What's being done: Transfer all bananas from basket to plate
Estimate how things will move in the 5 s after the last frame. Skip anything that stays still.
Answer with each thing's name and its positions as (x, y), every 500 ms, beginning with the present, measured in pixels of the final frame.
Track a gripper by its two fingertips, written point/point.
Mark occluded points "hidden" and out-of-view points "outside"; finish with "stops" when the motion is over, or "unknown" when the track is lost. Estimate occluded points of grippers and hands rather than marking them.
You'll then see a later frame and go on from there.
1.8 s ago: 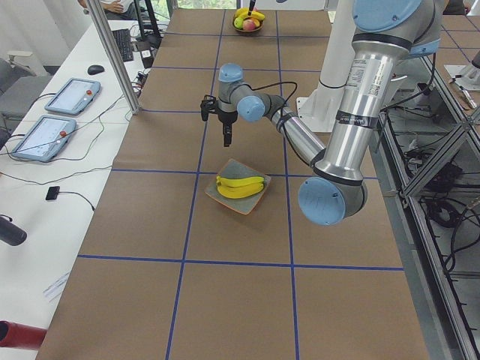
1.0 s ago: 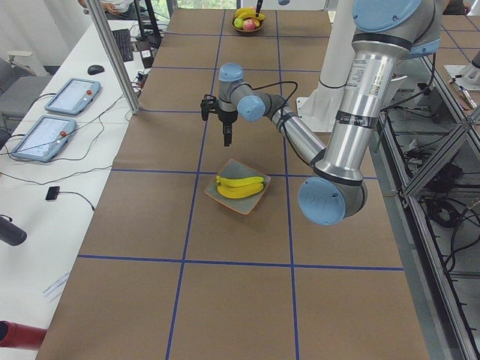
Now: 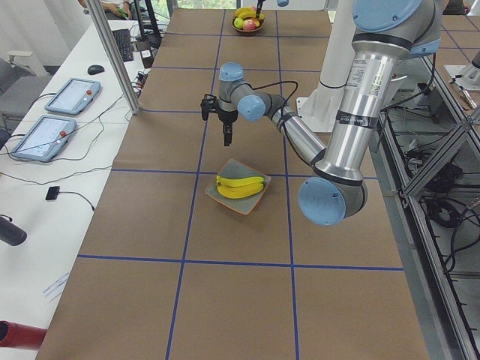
yellow banana: (253, 15) (249, 13) (243, 12) (233, 16) (223, 19) (223, 36) (227, 61) (233, 71) (238, 76) (243, 81) (244, 81)
robot's left gripper: (227, 145)/(226, 129) (227, 145)/(226, 129) (227, 145)/(226, 129) (226, 141)/(225, 126) (221, 131)/(220, 115) (218, 123)/(216, 106) (221, 111)/(218, 94) (228, 99)/(227, 80) (234, 91)/(232, 71) (240, 88)/(238, 69) (241, 85)/(239, 66)
robot's right gripper: (258, 16)/(259, 11) (255, 13)/(255, 10) (249, 7)/(250, 4) (241, 6)/(241, 5) (230, 17)/(231, 16) (225, 39)/(226, 38) (233, 63)/(234, 64) (246, 76)/(246, 77) (254, 79)/(254, 80) stops

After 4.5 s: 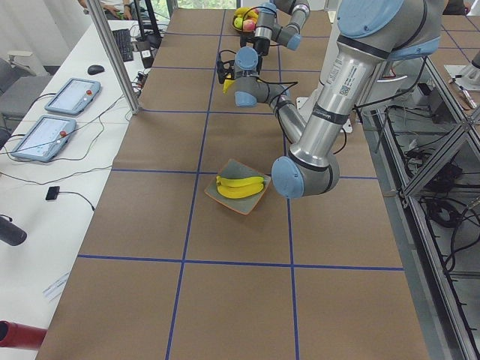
yellow banana: (243, 81) (244, 81) (245, 81) (245, 81) (244, 95) (243, 109) (246, 127) (244, 143) (240, 156) (238, 167) (239, 171)
robot's left gripper: (240, 88)/(238, 69) (241, 85)/(239, 66) (242, 84)/(240, 69) (241, 81)/(240, 73) (240, 92)/(239, 84) (238, 111)/(238, 105) (243, 134)/(243, 129) (240, 152)/(241, 149) (236, 165)/(237, 162) (236, 171)/(237, 168) (235, 171)/(237, 167)
robot's right gripper: (254, 79)/(254, 81) (256, 80)/(256, 82) (256, 80)/(256, 82) (256, 78)/(256, 81) (255, 61)/(256, 66) (247, 57)/(249, 61) (244, 58)/(246, 61) stops

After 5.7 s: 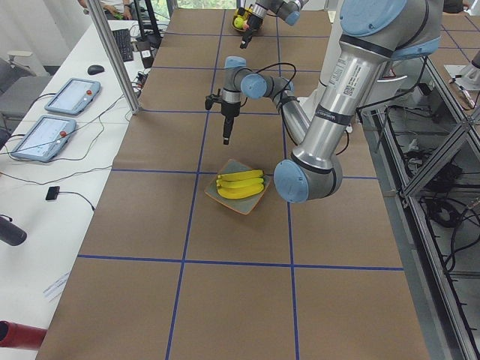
yellow banana: (247, 12) (247, 12) (247, 12) (247, 12) (247, 12) (247, 12) (247, 12) (246, 11) (242, 11) (237, 12) (232, 12)
robot's left gripper: (226, 146)/(229, 137) (226, 135)/(229, 123) (227, 135)/(229, 124) (227, 137)/(229, 126) (227, 138)/(229, 126) (227, 137)/(228, 126) (227, 137)/(229, 126) (227, 137)/(229, 125) (227, 136)/(229, 124) (225, 132)/(227, 119) (221, 121)/(222, 106)
robot's right gripper: (241, 48)/(243, 48) (239, 31)/(242, 26) (241, 14)/(242, 7) (250, 9)/(250, 2) (254, 12)/(253, 5) (251, 13)/(251, 6) (250, 12)/(250, 8) (249, 10)/(249, 8) (249, 6)/(249, 3) (245, 1)/outside (232, 8)/(233, 8)

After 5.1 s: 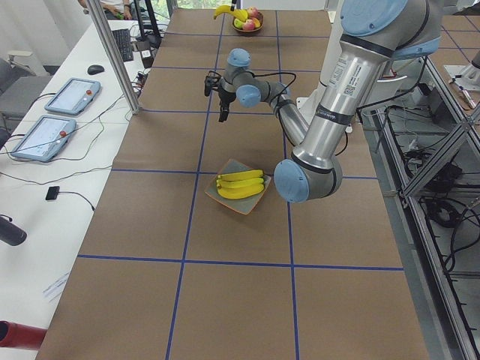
yellow banana: (231, 12) (231, 29) (231, 46) (231, 64) (237, 66) (242, 69) (244, 70) (246, 71) (248, 71) (248, 73) (242, 85)
robot's left gripper: (221, 120)/(222, 105) (218, 110)/(219, 93) (223, 99)/(225, 82) (241, 88)/(246, 71) (249, 83)/(254, 66) (254, 80)/(260, 62) (254, 78)/(260, 61) (254, 78)/(260, 61) (255, 75)/(259, 65) (256, 74)/(259, 67) (248, 90)/(250, 82)
robot's right gripper: (231, 10)/(231, 9) (224, 34)/(224, 34) (230, 55)/(229, 55) (235, 61)/(235, 61) (240, 64)/(239, 64) (244, 65)/(243, 66) (247, 66)/(246, 67) (249, 66)/(248, 67) (250, 66)/(249, 67) (250, 63)/(249, 66) (250, 54)/(248, 58)

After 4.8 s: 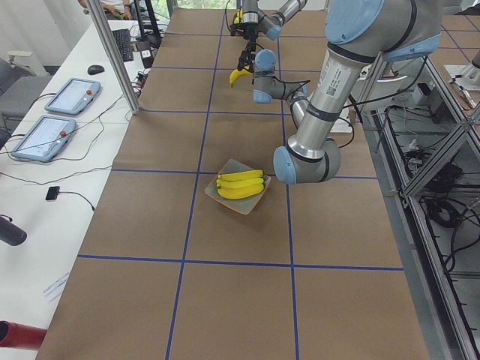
yellow banana: (248, 74) (234, 99) (221, 124) (227, 146) (233, 168) (238, 184) (242, 191) (244, 195) stops
robot's left gripper: (254, 78)/(257, 71) (238, 104)/(239, 97) (228, 134)/(230, 128) (231, 164)/(234, 160) (242, 182)/(244, 178) (249, 188)/(252, 185) (254, 197)/(256, 194) (257, 199)/(260, 197) (254, 198)/(261, 194) (244, 176)/(252, 169) (232, 147)/(238, 137)
robot's right gripper: (252, 58)/(250, 61) (246, 53)/(245, 56) (243, 55)/(243, 57) (241, 58)/(242, 59) (240, 59)/(241, 59) (240, 59)/(241, 59) (240, 58)/(241, 59) (240, 58)/(241, 59) (240, 58)/(241, 59) (240, 58)/(240, 58) (236, 53)/(238, 53)

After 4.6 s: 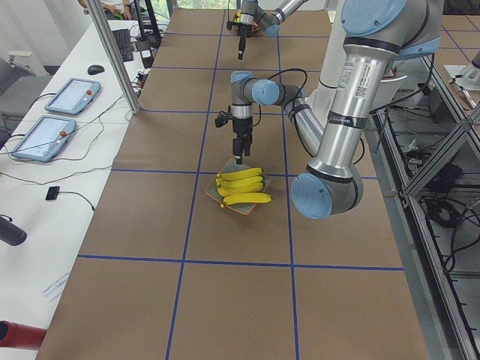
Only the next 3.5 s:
robot's left gripper: (240, 166)/(248, 158) (227, 143)/(233, 131) (207, 144)/(216, 130) (191, 166)/(202, 149) (185, 190)/(196, 169) (192, 203)/(202, 181) (200, 212)/(208, 189) (201, 211)/(209, 189)
robot's right gripper: (240, 57)/(240, 58) (234, 50)/(236, 50) (227, 34)/(227, 31) (224, 15)/(223, 10) (227, 3)/outside (232, 1)/outside (235, 1)/outside (236, 1)/outside

